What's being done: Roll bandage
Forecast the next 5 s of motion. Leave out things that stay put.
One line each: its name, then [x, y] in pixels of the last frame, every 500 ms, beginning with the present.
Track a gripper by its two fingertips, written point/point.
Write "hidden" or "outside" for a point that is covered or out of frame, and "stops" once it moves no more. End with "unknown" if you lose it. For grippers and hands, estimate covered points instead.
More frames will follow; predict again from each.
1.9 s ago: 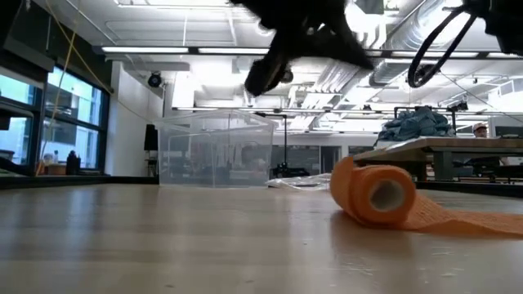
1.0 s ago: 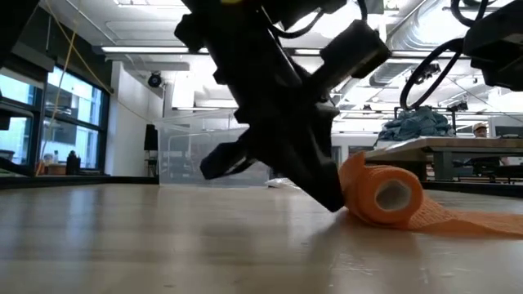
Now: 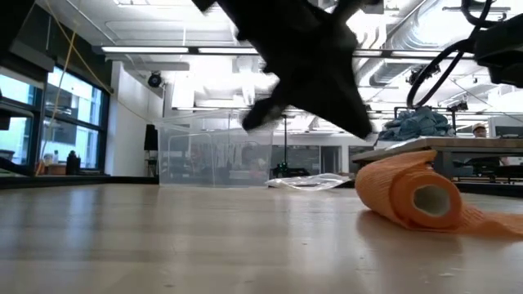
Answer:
orange bandage roll: [415, 195] [419, 195] [447, 192] [466, 197] [467, 197] [469, 196] [471, 196] [474, 197] [458, 197] [389, 199] [342, 197]
robot's left gripper: [373, 133]/[373, 133] [350, 197]/[350, 197] [425, 151]/[425, 151] [421, 68]/[421, 68] [376, 189]/[376, 189] [391, 190]/[391, 190] [518, 52]/[518, 52] [296, 81]/[296, 81] [188, 39]/[188, 39] [106, 46]/[106, 46] [88, 51]/[88, 51]
robot's right gripper: outside outside outside outside outside outside outside outside [488, 192]/[488, 192] [351, 206]/[351, 206] [280, 153]/[280, 153]

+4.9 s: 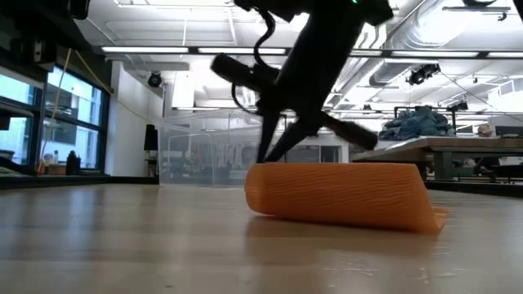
orange bandage roll: [342, 197] [342, 197] [330, 197] [267, 196] [204, 187] [196, 185] [196, 185] [209, 189] stops
robot's left gripper: [88, 51]/[88, 51] [93, 55]/[93, 55] [105, 43]/[105, 43] [100, 43]/[100, 43] [92, 47]/[92, 47] [95, 83]/[95, 83] [149, 162]/[149, 162] [156, 205]/[156, 205] [157, 187]/[157, 187] [179, 134]/[179, 134] [197, 161]/[197, 161]
robot's right gripper: [256, 172]/[256, 172] [483, 142]/[483, 142] [425, 202]/[425, 202] [274, 188]/[274, 188] [266, 167]/[266, 167] [334, 185]/[334, 185] [330, 217]/[330, 217] [291, 230]/[291, 230] [339, 168]/[339, 168] [251, 180]/[251, 180] [247, 187]/[247, 187]

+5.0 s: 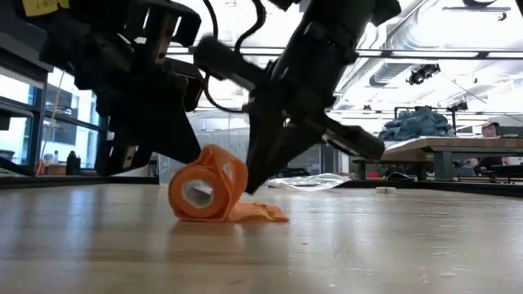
orange bandage roll: [213, 188] [233, 193] [252, 199] [257, 199] [259, 199] [260, 198] [261, 198] [261, 198] [313, 203] stops
robot's left gripper: [197, 161]/[197, 161] [192, 182]/[192, 182] [173, 180]/[173, 180] [145, 170]/[145, 170] [183, 198]/[183, 198] [157, 212]/[157, 212] [200, 195]/[200, 195] [208, 208]/[208, 208] [301, 132]/[301, 132] [282, 112]/[282, 112] [277, 104]/[277, 104]
robot's right gripper: [247, 187]/[247, 187] [309, 221]/[309, 221] [411, 233]/[411, 233] [414, 215]/[414, 215] [416, 213]/[416, 213] [406, 167]/[406, 167] [442, 81]/[442, 81] [462, 68]/[462, 68] [460, 67]/[460, 67] [468, 130]/[468, 130] [450, 211]/[450, 211]

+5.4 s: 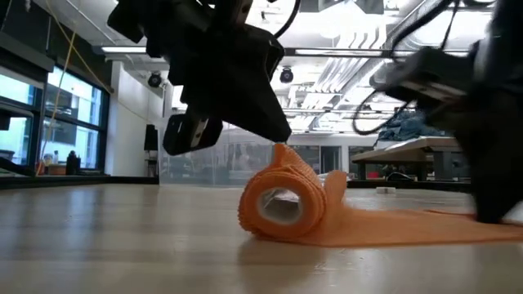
orange bandage roll: [314, 203] [357, 199] [374, 197] [387, 196] [419, 197] [415, 197] [411, 197] [426, 196] [447, 195] [464, 194] [465, 195]
robot's left gripper: [286, 133]/[286, 133] [287, 130]/[287, 130] [300, 156]/[300, 156] [329, 166]/[329, 166] [388, 154]/[388, 154] [400, 137]/[400, 137] [256, 100]/[256, 100] [167, 113]/[167, 113] [163, 114]/[163, 114] stops
robot's right gripper: [494, 237]/[494, 237] outside outside outside outside outside [401, 126]/[401, 126] [290, 72]/[290, 72] [359, 166]/[359, 166] [521, 152]/[521, 152] [402, 116]/[402, 116]

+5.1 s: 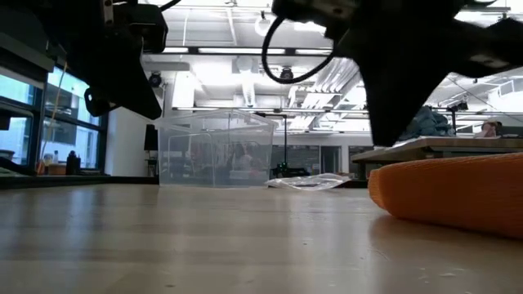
orange bandage roll: [466, 195] [467, 196] [482, 193] [500, 188] [513, 185] [514, 187] [515, 189] [509, 190] [514, 187] [514, 186] [510, 168]
clear plastic bag: [308, 181] [308, 181] [308, 181] [308, 181] [308, 181] [308, 181] [308, 181] [309, 181] [315, 181] [316, 181] [318, 174]
clear plastic bin: [216, 149] [216, 149] [216, 149] [216, 149] [216, 149] [216, 149] [216, 149] [216, 150] [226, 151] [232, 151] [226, 151]
robot's left gripper: [158, 115]/[158, 115] [157, 115]/[157, 115] [158, 115]/[158, 115] [160, 115]/[160, 115] [158, 116]/[158, 116] [155, 113]/[155, 113] [169, 101]/[169, 101] [221, 100]/[221, 100] [302, 126]/[305, 124] [329, 150]/[334, 151] [322, 171]/[325, 180]
robot's right gripper: [385, 145]/[385, 145] [400, 182]/[400, 182] [516, 172]/[516, 172] outside outside outside outside outside outside outside outside

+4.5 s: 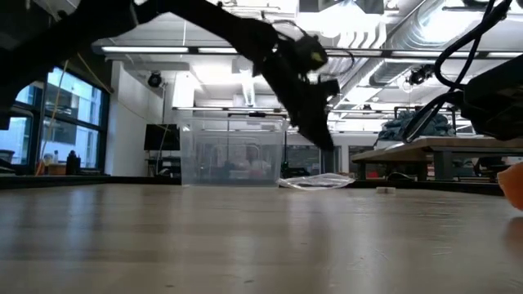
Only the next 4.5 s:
orange bandage roll: [514, 187] [510, 170] [506, 152] [485, 72] hidden hidden hidden hidden hidden hidden
clear plastic bag: [316, 181] [318, 174] [320, 168] [341, 134] [459, 32] [465, 31] [411, 43] hidden hidden hidden
clear plastic bin: [232, 151] [226, 151] [221, 151] [215, 151] stops
robot's left gripper: [330, 146]/[335, 146] [322, 171]/[325, 180] [309, 172]/[309, 173] [324, 119]/[324, 118] outside outside outside outside outside outside
robot's right gripper: outside outside outside [480, 68]/[483, 76] outside outside outside outside outside outside

